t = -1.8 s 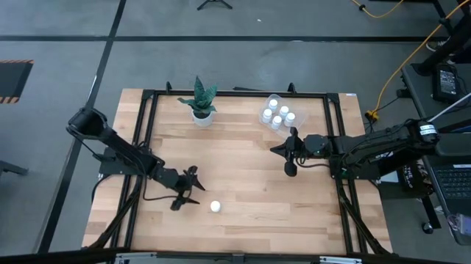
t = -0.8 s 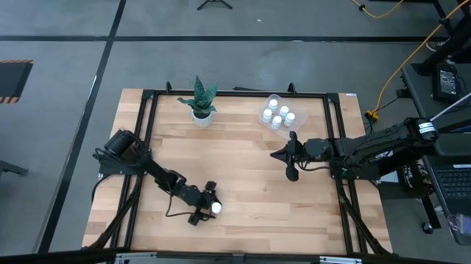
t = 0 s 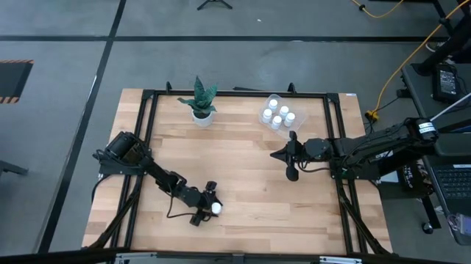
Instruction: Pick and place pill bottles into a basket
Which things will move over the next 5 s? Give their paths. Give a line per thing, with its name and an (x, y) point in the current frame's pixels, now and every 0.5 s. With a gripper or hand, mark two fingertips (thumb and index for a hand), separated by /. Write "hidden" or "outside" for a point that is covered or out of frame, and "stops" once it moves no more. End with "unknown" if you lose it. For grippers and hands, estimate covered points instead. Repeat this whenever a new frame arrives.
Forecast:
white pill bottle: (216, 208) (213, 206) (214, 198) (220, 185) (227, 174) (233, 163) (240, 159) (244, 154) stops
robot's left gripper: (221, 206)/(217, 216) (220, 207)/(216, 215) (219, 198)/(215, 206) (225, 185)/(223, 193) (234, 177)/(231, 186) (239, 162)/(238, 170) (244, 156)/(243, 165) (250, 150)/(249, 158) stops
robot's right gripper: (270, 156)/(270, 156) (270, 156)/(270, 156) (270, 156)/(270, 155) (270, 156)/(270, 155) (270, 156)/(270, 155) (270, 156)/(270, 155) (269, 156)/(269, 152) (263, 162)/(263, 150) (251, 157)/(252, 141) (245, 161)/(245, 145) (244, 158)/(244, 146)

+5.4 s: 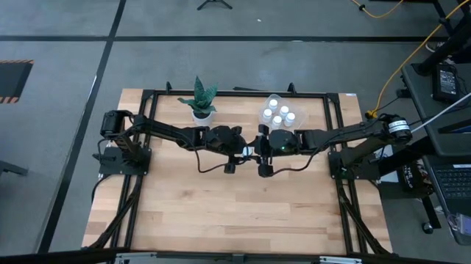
white pill bottle: (247, 153) (248, 153) (251, 153) (253, 148) (254, 141) (265, 135) (280, 125) (288, 120) (288, 121) stops
robot's left gripper: (252, 151)/(250, 159) (251, 151)/(249, 162) (245, 150)/(243, 160) (239, 152)/(238, 156) (242, 159)/(242, 159) (232, 152)/(232, 152) (223, 149)/(223, 149) stops
robot's right gripper: (245, 156)/(245, 148) (246, 157)/(246, 149) (249, 158)/(249, 150) (251, 149)/(252, 142) (250, 144)/(252, 137) (258, 140)/(261, 134) (277, 129)/(281, 123) (283, 119)/(288, 114) (284, 120)/(290, 116) (282, 124)/(287, 120) (281, 124)/(286, 120)

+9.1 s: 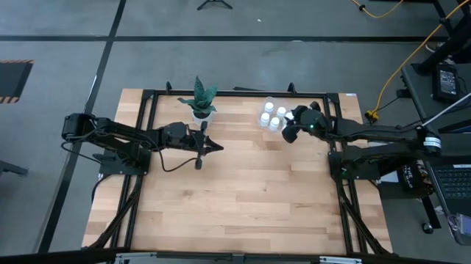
robot's left gripper: (224, 148)/(224, 149) (220, 140)/(220, 140) (200, 136)/(200, 136) (191, 133)/(191, 133) (189, 131)/(189, 131) stops
robot's right gripper: (284, 118)/(291, 112) (282, 126)/(282, 126) (280, 135)/(280, 135) (293, 136)/(293, 136) (305, 136)/(305, 136) (298, 140)/(298, 139) (295, 144)/(295, 144) stops

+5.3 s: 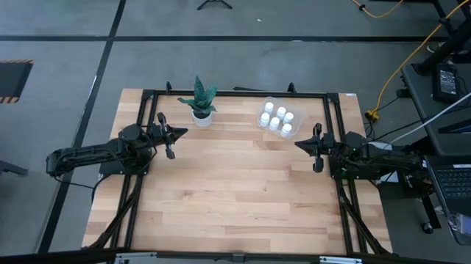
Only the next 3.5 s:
hand on the right: outside outside outside outside outside outside (46, 33)/(46, 20) (105, 18)/(113, 23)

